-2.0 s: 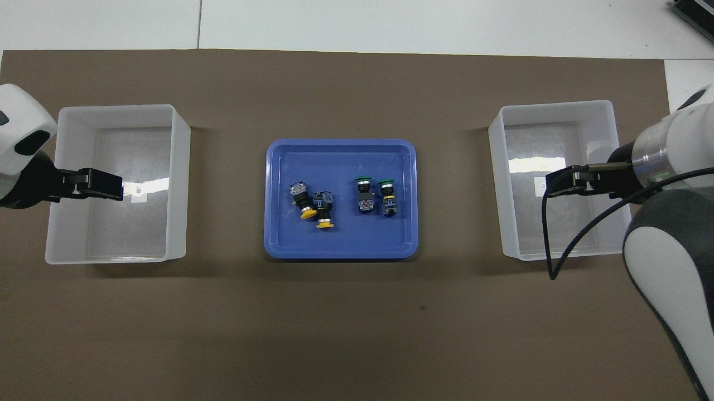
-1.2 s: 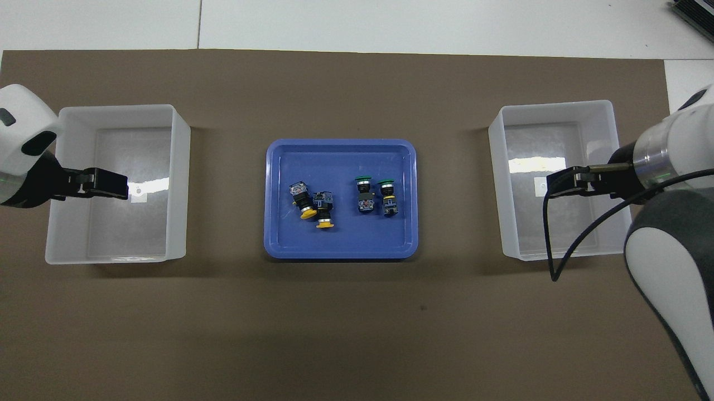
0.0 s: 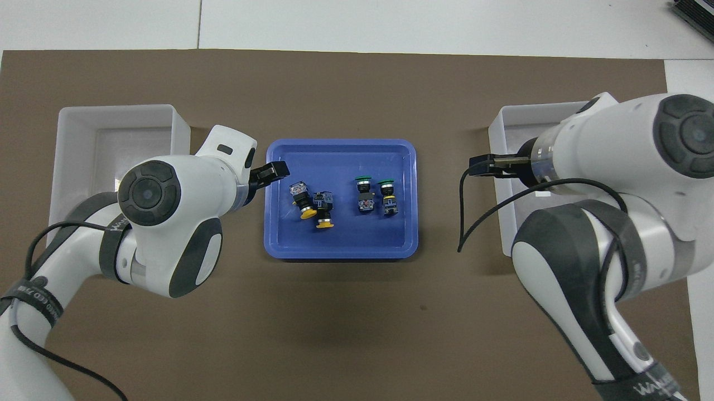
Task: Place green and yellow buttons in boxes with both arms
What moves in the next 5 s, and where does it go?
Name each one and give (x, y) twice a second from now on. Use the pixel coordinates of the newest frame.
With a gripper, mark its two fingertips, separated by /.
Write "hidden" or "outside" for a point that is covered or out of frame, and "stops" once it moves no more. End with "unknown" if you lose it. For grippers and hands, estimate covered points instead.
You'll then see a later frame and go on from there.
yellow push button: (302, 200) (302, 200) (302, 200) (303, 201) (303, 202) (294, 199) (251, 179) (169, 175) (131, 181) (153, 189) (154, 188)
green push button with yellow band: (388, 197) (388, 197) (388, 197) (388, 197) (388, 197) (389, 196) (403, 188) (477, 165) (555, 157) (566, 163) (560, 170)
robot's left gripper: (277, 172)/(238, 189) (300, 187)/(265, 205) (311, 191)/(280, 208) (310, 191)/(286, 205) (307, 193)/(291, 203) (302, 191)/(285, 201) (258, 170)/(239, 181) (177, 166)/(155, 173) (141, 177)/(120, 180) (162, 184)/(142, 186) (163, 178)/(130, 180)
robot's right gripper: (527, 172)/(478, 170) (454, 173)/(411, 171) (421, 185)/(386, 186) (404, 194)/(377, 196) (403, 201)/(377, 203) (400, 207)/(382, 208) (400, 200)/(387, 200) (484, 178)/(469, 176) (564, 168)/(549, 168) (572, 176)/(559, 176) (579, 175)/(551, 173)

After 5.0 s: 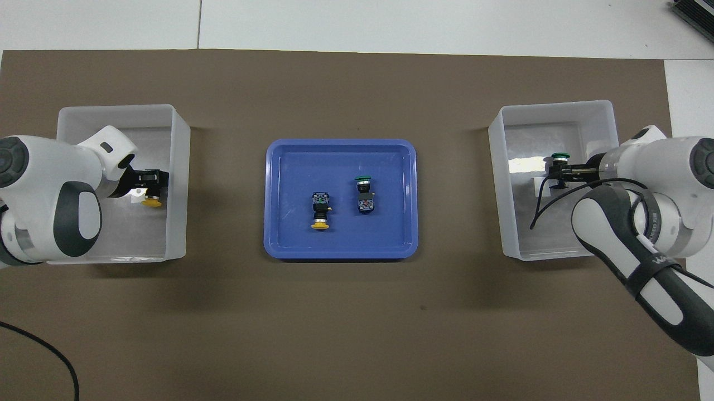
green push button: (365, 194) (365, 194) (365, 194) (365, 194) (365, 194) (365, 194) (367, 192) (375, 187) (469, 153) (536, 154) (548, 160)
robot's left gripper: (165, 180)/(132, 182) (153, 171)/(113, 172) (170, 173)/(123, 175) (165, 179)/(110, 181) (215, 180)/(164, 188) (277, 184)/(233, 194) (287, 184)/(246, 194) (307, 187)/(268, 197) (328, 195)/(297, 203) (334, 202)/(305, 210) (329, 203)/(312, 207)
robot's right gripper: (579, 176)/(551, 175) (576, 159)/(533, 158) (507, 167)/(463, 165) (427, 177)/(385, 173) (396, 186)/(356, 188) (388, 193)/(350, 195) (381, 196)/(354, 198) (386, 189)/(370, 189) (477, 159)/(457, 157) (547, 159)/(528, 159) (555, 163)/(537, 164)

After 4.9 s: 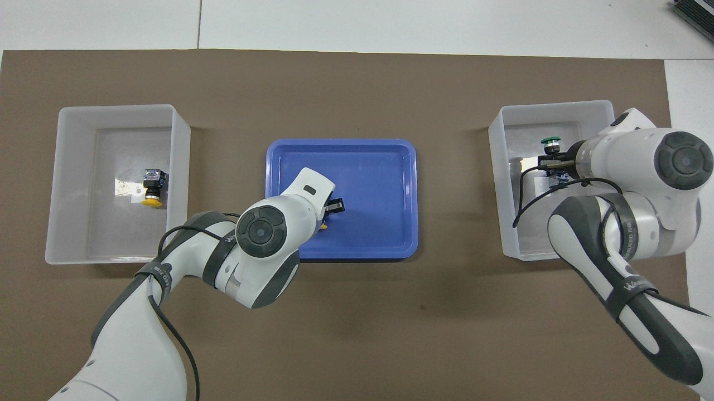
yellow push button: (322, 211) (319, 207) (269, 193) (196, 180) (114, 173) (99, 174) (120, 174) (126, 177) stops
green push button: (553, 156) (533, 172) stops
robot's left gripper: (331, 203)/(310, 209) (325, 200)/(309, 205) (293, 182)/(275, 188) (214, 174)/(194, 179) (112, 170)/(91, 172) (114, 170)/(94, 170) (133, 169)/(114, 170) (137, 171)/(111, 172) (117, 158)/(72, 159) (82, 167)/(24, 165) (83, 198)/(20, 195)
robot's right gripper: (561, 161)/(543, 162) (542, 175)/(525, 176) (560, 171)/(521, 173) (581, 180)/(532, 176) (626, 176)/(569, 171) (627, 180)/(569, 177) (625, 185)/(567, 182) (631, 193)/(572, 190) (627, 192)/(569, 189) (622, 197)/(564, 194) (622, 197)/(565, 194)

